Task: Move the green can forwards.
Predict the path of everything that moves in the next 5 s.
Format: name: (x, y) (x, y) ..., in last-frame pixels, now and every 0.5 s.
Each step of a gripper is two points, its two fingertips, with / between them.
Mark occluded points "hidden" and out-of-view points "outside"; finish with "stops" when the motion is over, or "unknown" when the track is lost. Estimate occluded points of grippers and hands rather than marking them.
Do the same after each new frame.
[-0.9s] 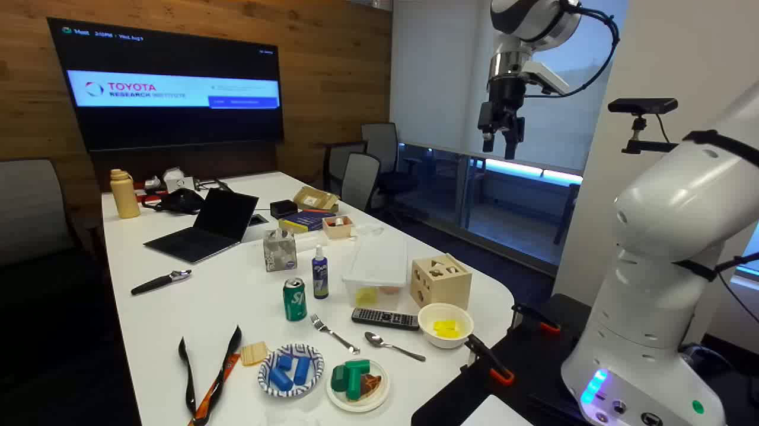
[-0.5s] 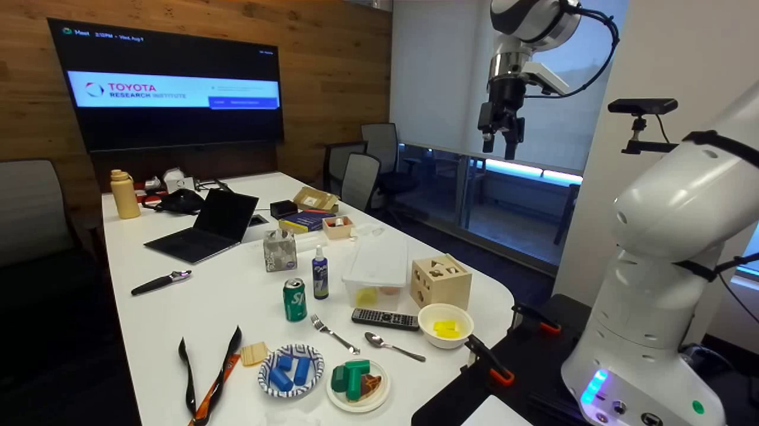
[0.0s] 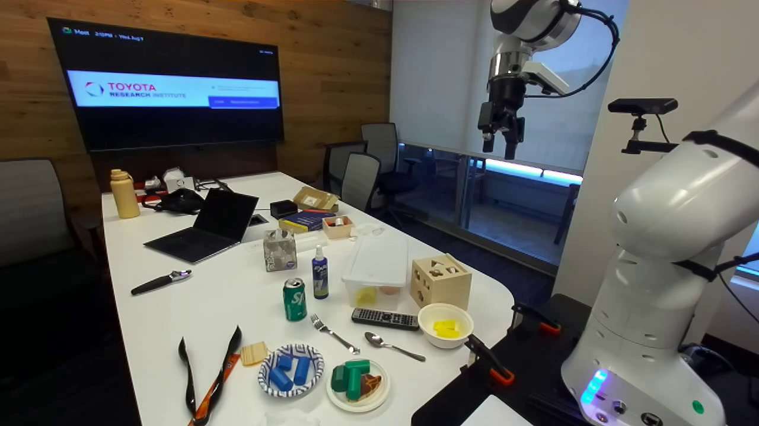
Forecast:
green soda can: (295, 299) (295, 299) (295, 299) (295, 299) (295, 299) (295, 299) (295, 299) (296, 298) (297, 298) (301, 298) (312, 296)
gripper: (507, 160)/(487, 153) (485, 169)/(465, 165) (421, 216)/(400, 219) (380, 253)/(358, 260) (353, 271)/(330, 280) (327, 285)/(302, 296) (314, 278)/(289, 290) (312, 281)/(288, 292) (307, 285)/(288, 294) (309, 286)/(290, 295) (319, 280)/(300, 289)

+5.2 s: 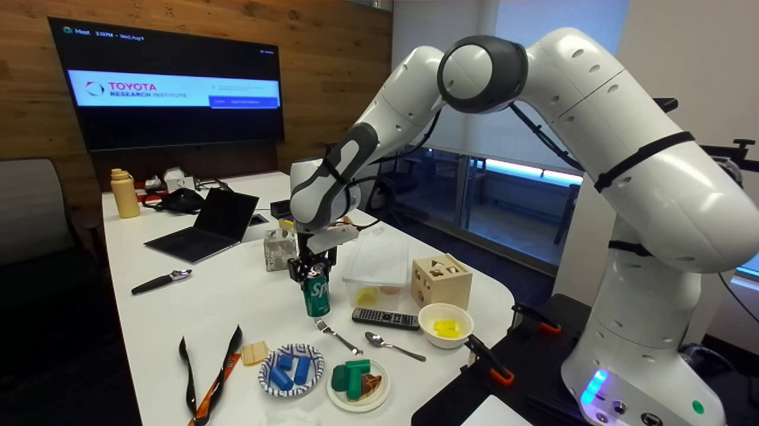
green soda can: (317, 295) (332, 307) (362, 318) (391, 317) (403, 321) (403, 332) (402, 342) (396, 339) stops
gripper: (324, 281)/(305, 290) (340, 291)/(320, 302) (372, 305)/(352, 316) (402, 299)/(381, 309) (416, 309)/(395, 318) (418, 325)/(396, 333) (412, 326)/(391, 334) (406, 324)/(384, 331) (409, 328)/(382, 341) (410, 331)/(385, 346) (405, 303)/(380, 319)

